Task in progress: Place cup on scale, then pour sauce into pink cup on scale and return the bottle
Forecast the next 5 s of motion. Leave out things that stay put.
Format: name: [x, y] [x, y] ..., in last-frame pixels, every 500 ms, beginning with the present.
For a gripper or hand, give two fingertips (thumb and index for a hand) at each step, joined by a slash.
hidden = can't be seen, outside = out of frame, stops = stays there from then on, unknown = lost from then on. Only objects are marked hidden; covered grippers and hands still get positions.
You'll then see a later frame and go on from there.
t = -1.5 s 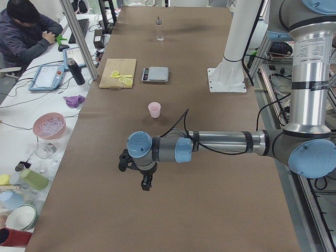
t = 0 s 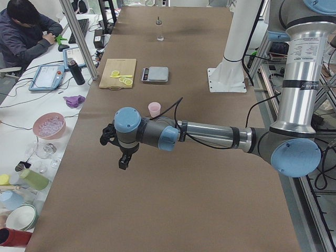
pink plastic cup: [154, 110] [154, 110] [154, 110] [154, 110] [154, 110] [154, 110] [155, 108] [155, 105] [155, 96] [156, 82] [157, 69]
robot's left gripper: [126, 166]/[134, 149] [114, 152]/[125, 137] [118, 140]/[128, 126] [135, 128]/[139, 116] [146, 122]/[148, 110] [151, 118]/[153, 109] [154, 114]/[155, 111] [155, 110]/[155, 110] [152, 96]/[153, 95] [155, 75]/[155, 75] [157, 68]/[157, 68]

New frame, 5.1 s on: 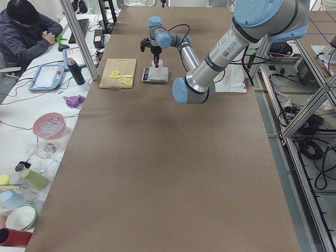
robot's left gripper: [157, 69]/[157, 68] [157, 70]/[157, 70] [157, 70]/[157, 69] [155, 70]/[157, 64] [147, 68]/[151, 60] [128, 89]/[136, 81] [118, 134]/[128, 122] [131, 175]/[139, 158] [141, 185]/[147, 166] stops
robot's right gripper: [164, 9]/[163, 4] [164, 9]/[163, 4] [164, 9]/[163, 4] [164, 9]/[163, 4] [164, 9]/[162, 4] [163, 8]/[161, 4] [162, 8]/[159, 4] [162, 9]/[159, 5] [166, 13]/[162, 9] [168, 17]/[162, 14] [164, 22]/[158, 19]

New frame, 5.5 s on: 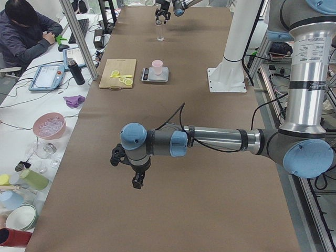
robot's right gripper: [165, 26]/[158, 23] [165, 28]/[157, 26] [165, 30]/[157, 28] [164, 33]/[156, 31] [164, 34]/[156, 32] stops

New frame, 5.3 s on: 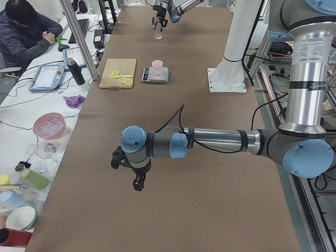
clear glass sauce bottle: [158, 28] [154, 27] [150, 26] [147, 27] [147, 28] [149, 30] [153, 31] [159, 33] [159, 35] stops
robot's left gripper: [142, 187]/[148, 168] [142, 187]/[148, 168] [142, 187]/[148, 168] [142, 187]/[148, 168] [143, 188]/[148, 169] [143, 187]/[147, 168] [142, 185]/[146, 166] [143, 184]/[147, 165] [145, 186]/[148, 167] [147, 187]/[150, 168] [148, 189]/[151, 169]
robot's right gripper: [162, 34]/[156, 32] [159, 33]/[153, 32] [154, 32]/[148, 30] [152, 32]/[146, 31] [149, 33]/[143, 31] [152, 35]/[146, 32] [160, 36]/[153, 32] [163, 39]/[157, 34] [166, 39]/[159, 35] [165, 40]/[158, 36] [162, 40]/[155, 36]

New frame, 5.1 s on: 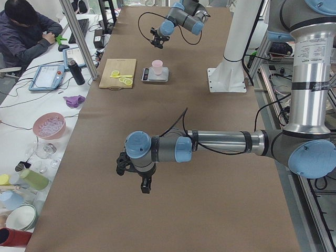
robot's right gripper: [162, 40]/[155, 36] [162, 42]/[155, 39] [165, 41]/[157, 38] [165, 41]/[157, 38] [165, 40]/[157, 37] [165, 39]/[158, 37] [166, 38]/[159, 36] [167, 38]/[159, 35] [167, 37]/[159, 34] stops

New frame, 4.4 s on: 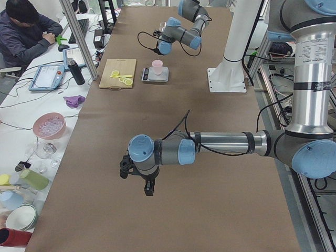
clear glass sauce bottle: [162, 34] [161, 34] [161, 35] [160, 38] [158, 39] [155, 36] [151, 33] [153, 30] [155, 28] stops
hand on the left: [51, 33]/[55, 36] [51, 33]/[55, 36] [51, 33]/[54, 36] [51, 33]/[54, 35] [47, 33]/[51, 35] [39, 32]/[43, 34] [32, 30]/[36, 34] [22, 21]/[26, 16] [15, 14]/[20, 6] [23, 19]/[27, 16] [36, 28]/[39, 29]
hand on the right: [45, 32]/[44, 36] [45, 32]/[44, 36] [45, 32]/[43, 36] [44, 32]/[43, 36] [43, 35]/[42, 38] [41, 39]/[41, 44] [38, 43]/[39, 49] stops
robot's left gripper: [152, 191]/[154, 171] [152, 191]/[154, 171] [152, 190]/[154, 170] [152, 189]/[154, 169] [151, 188]/[154, 168] [151, 187]/[154, 167] [151, 184]/[154, 164] [151, 184]/[154, 164] [151, 183]/[154, 164] [154, 183]/[156, 164] [155, 183]/[157, 164]
robot's right gripper: [168, 36]/[160, 33] [168, 35]/[160, 32] [167, 37]/[159, 34] [164, 44]/[157, 40] [161, 46]/[154, 41] [156, 44]/[150, 39] [155, 39]/[149, 35] [158, 33]/[151, 31] [159, 33]/[153, 31] stops

